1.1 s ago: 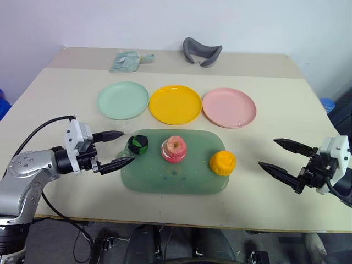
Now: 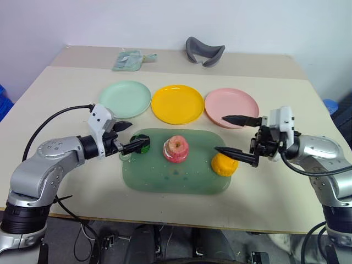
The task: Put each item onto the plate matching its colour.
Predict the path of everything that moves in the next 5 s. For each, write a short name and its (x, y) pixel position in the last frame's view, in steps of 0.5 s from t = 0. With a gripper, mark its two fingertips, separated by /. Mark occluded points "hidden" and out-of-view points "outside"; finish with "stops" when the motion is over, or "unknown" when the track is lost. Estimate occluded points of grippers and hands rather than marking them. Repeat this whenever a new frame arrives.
dark green vegetable piece: (140, 144) (141, 142) (137, 126) (130, 106) (127, 104) stops
pink-red apple: (175, 149) (175, 149) (175, 149) (175, 149) (175, 149) (175, 149) (175, 149) (175, 149) (175, 149) (175, 149) (188, 130)
left gripper: (133, 124)/(150, 140) (137, 130)/(152, 144) (134, 120)/(147, 132) (126, 103)/(140, 111) (127, 104)/(143, 114) (134, 108)/(150, 123) (129, 127)/(140, 147) (125, 145)/(131, 171) (123, 154)/(126, 184) (119, 150)/(124, 181) (123, 147)/(130, 177)
right gripper: (222, 118)/(214, 148) (211, 120)/(209, 152) (211, 119)/(208, 151) (211, 117)/(207, 148) (212, 121)/(207, 150) (215, 129)/(208, 155) (203, 129)/(197, 156) (192, 130)/(186, 156) (181, 131)/(177, 157) (175, 133)/(172, 158) (186, 118)/(183, 133)

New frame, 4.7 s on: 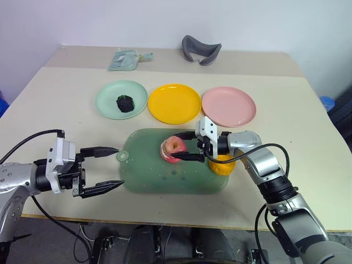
pink-red apple: (175, 149) (197, 118) (218, 87) (226, 95) (230, 101) stops
yellow-orange fruit: (223, 163) (223, 163) (223, 163) (223, 163) (223, 163) (223, 163) (221, 159) (200, 127) (183, 107) (177, 106) (172, 104)
left gripper: (119, 150)/(124, 182) (126, 144)/(134, 174) (133, 138)/(144, 166) (137, 137)/(147, 165) (141, 137)/(151, 165) (147, 135)/(154, 162) (148, 135)/(156, 162) (139, 131)/(153, 153) (131, 128)/(148, 147) (127, 127)/(145, 145) (119, 127)/(137, 145)
right gripper: (173, 135)/(171, 155) (196, 106)/(192, 119) (218, 78)/(213, 84) (231, 94)/(222, 105) (242, 112)/(228, 128) (233, 141)/(222, 159) (224, 149)/(213, 166) (202, 121)/(189, 135) (204, 107)/(191, 121) (231, 115)/(215, 131) (266, 131)/(245, 147)

